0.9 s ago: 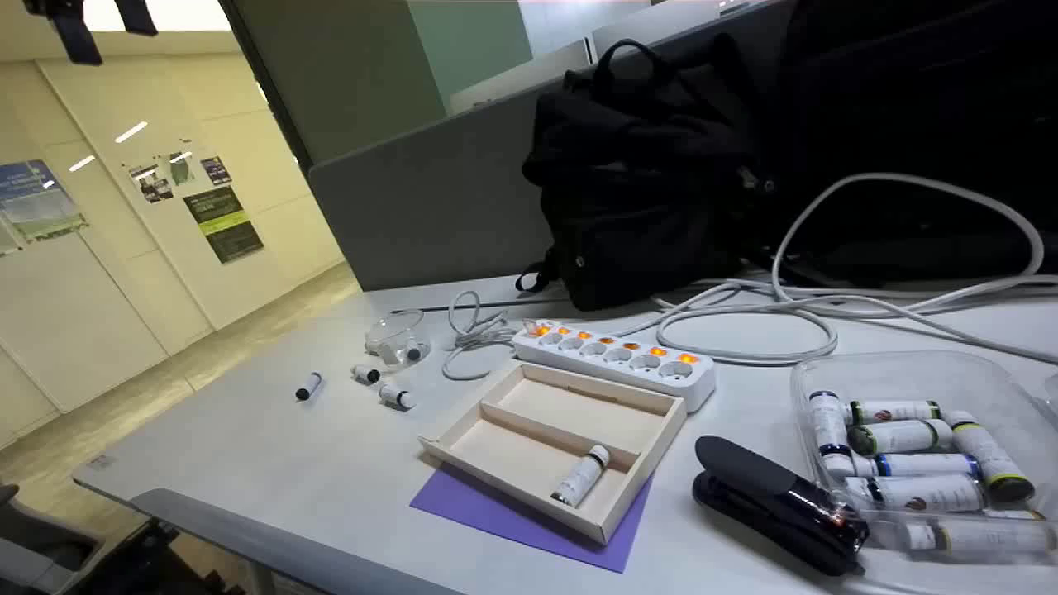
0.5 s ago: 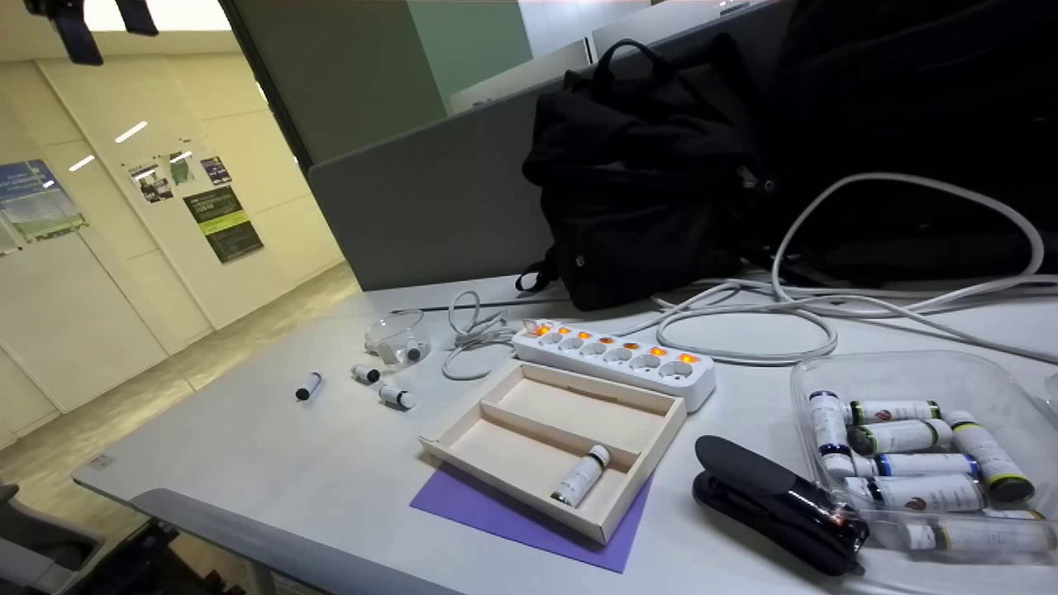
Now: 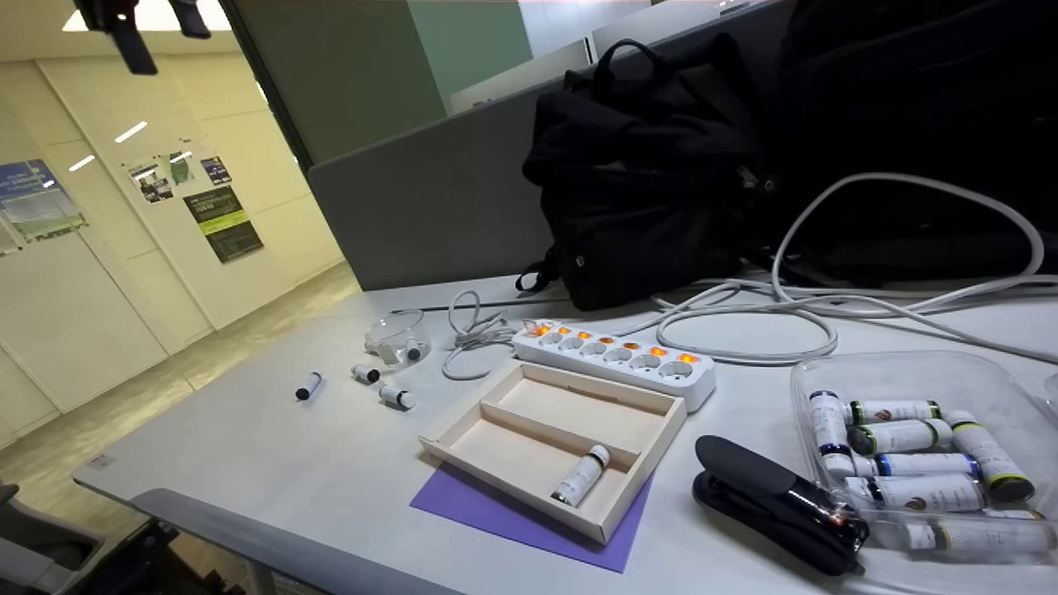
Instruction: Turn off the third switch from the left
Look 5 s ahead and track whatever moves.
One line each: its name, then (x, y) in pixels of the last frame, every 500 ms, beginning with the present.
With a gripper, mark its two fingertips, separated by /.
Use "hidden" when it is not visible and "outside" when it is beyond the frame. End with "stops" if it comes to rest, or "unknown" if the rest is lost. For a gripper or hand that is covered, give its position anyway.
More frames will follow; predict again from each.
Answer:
gripper: (197, 36)/(147, 69) (412, 55)/(362, 104) (543, 49)/(486, 96) (542, 47)/(486, 93) (543, 48)/(486, 94) (515, 160)/(465, 168) (523, 250)/(503, 246) (534, 299)/(533, 299) (551, 301)/(551, 301) (551, 302)/(551, 302) (574, 315)/(573, 315)

